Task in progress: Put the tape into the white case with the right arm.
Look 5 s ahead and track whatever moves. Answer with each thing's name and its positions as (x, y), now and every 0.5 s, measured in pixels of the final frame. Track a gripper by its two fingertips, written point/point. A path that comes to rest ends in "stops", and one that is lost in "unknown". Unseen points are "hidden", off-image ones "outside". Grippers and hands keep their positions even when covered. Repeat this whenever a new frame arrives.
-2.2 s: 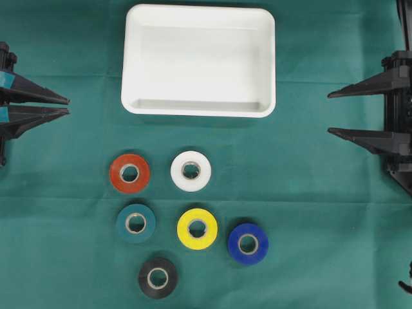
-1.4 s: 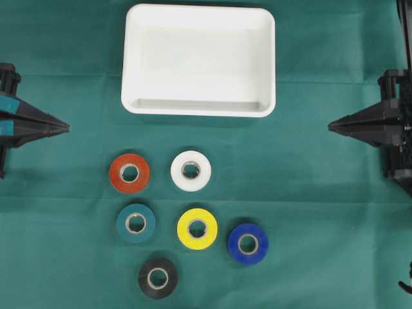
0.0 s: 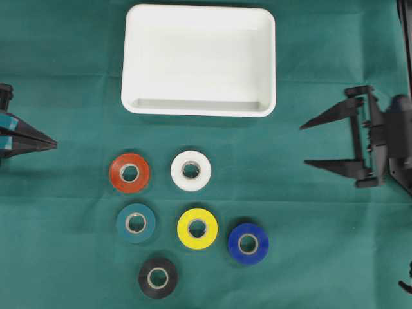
yellow tape roll: (197, 229) (197, 229) (197, 229) (197, 229) (197, 229) (197, 229) (197, 229) (196, 227) (191, 198) (185, 162) (188, 114)
right gripper: (299, 128)/(304, 162) (245, 160)/(253, 191) (200, 190)/(212, 220) (183, 201)/(194, 230) (183, 202)/(193, 231) (181, 203)/(192, 230) (184, 205)/(195, 229) (190, 209)/(197, 223) (191, 182)/(195, 194) (192, 147)/(193, 160) (195, 99)/(194, 110)

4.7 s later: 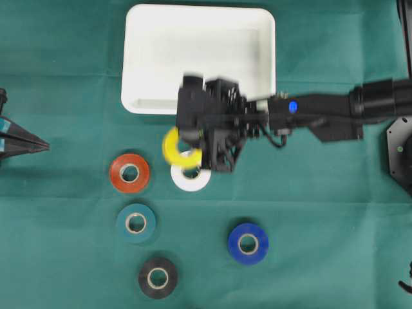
yellow tape roll: (183, 147) (191, 90) (196, 51) (182, 41) (171, 38) (162, 37) stops
right gripper: (192, 133)/(192, 145) (198, 75)/(195, 85) (202, 36)/(197, 44) (188, 26)/(182, 34) (177, 23)/(171, 30) (171, 13)/(164, 35) (192, 19)/(184, 51) (224, 44)/(216, 77) (244, 77)/(241, 111) (264, 110)/(266, 146) (269, 129)/(274, 164)

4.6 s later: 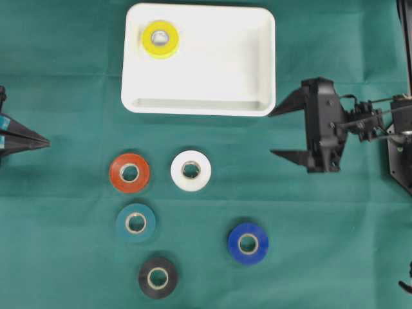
blue tape roll: (248, 244) (248, 244) (248, 244) (248, 244) (248, 244) (248, 244) (248, 244) (248, 242) (247, 239) (247, 235) (234, 189)
right gripper: (268, 116)/(270, 151) (270, 131)/(275, 166) (271, 147)/(279, 182) (270, 164)/(280, 198) (254, 188)/(267, 220) (239, 211)/(254, 243) (229, 218)/(245, 249) (228, 217)/(243, 243) (232, 216)/(244, 236) (235, 214)/(245, 228) (227, 169)/(232, 183)

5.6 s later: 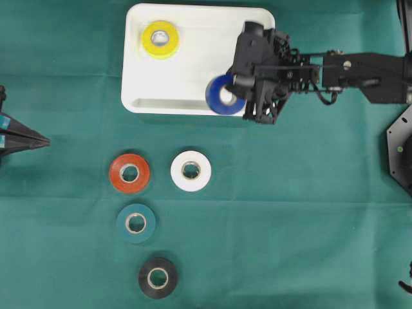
blue tape roll: (227, 95) (222, 84) (213, 80) (204, 76) (197, 78) stops
right gripper: (229, 74)/(226, 87) (227, 64)/(221, 76) (218, 61)/(212, 73) (209, 58)/(203, 69) (213, 49)/(206, 80) (248, 57)/(242, 90) (291, 79)/(287, 112) (302, 104)/(302, 139) (311, 128)/(315, 164) (313, 140)/(319, 174) (293, 154)/(302, 187)

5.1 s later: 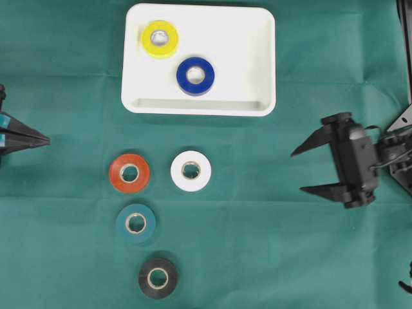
teal tape roll: (136, 223) (136, 223) (136, 223) (136, 223) (136, 223) (136, 223) (136, 223) (137, 221) (136, 219) (134, 216) (132, 193)
right gripper: (290, 155)/(299, 189) (236, 171)/(246, 204) (182, 188)/(193, 220) (141, 207)/(152, 241) (130, 214)/(142, 243) (131, 214)/(141, 240) (132, 212)/(139, 236) (133, 217)/(139, 235) (133, 221)/(138, 234) (131, 219)/(136, 232) (130, 196)/(134, 209)

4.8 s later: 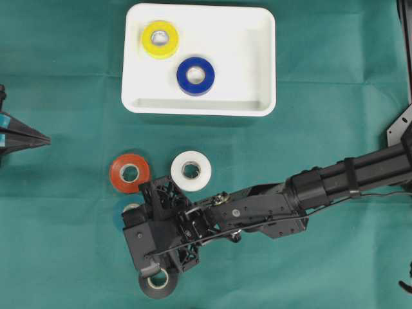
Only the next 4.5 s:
teal tape roll: (133, 214) (129, 159) (131, 109) (140, 77) (154, 77) (155, 79) stops
right gripper: (131, 217)/(136, 230) (129, 162)/(132, 175) (132, 113)/(133, 126) (140, 81)/(140, 95) (154, 81)/(153, 95) (156, 83)/(155, 97) (151, 78)/(150, 107) (155, 75)/(154, 111) (200, 77)/(199, 113) (237, 80)/(235, 115)

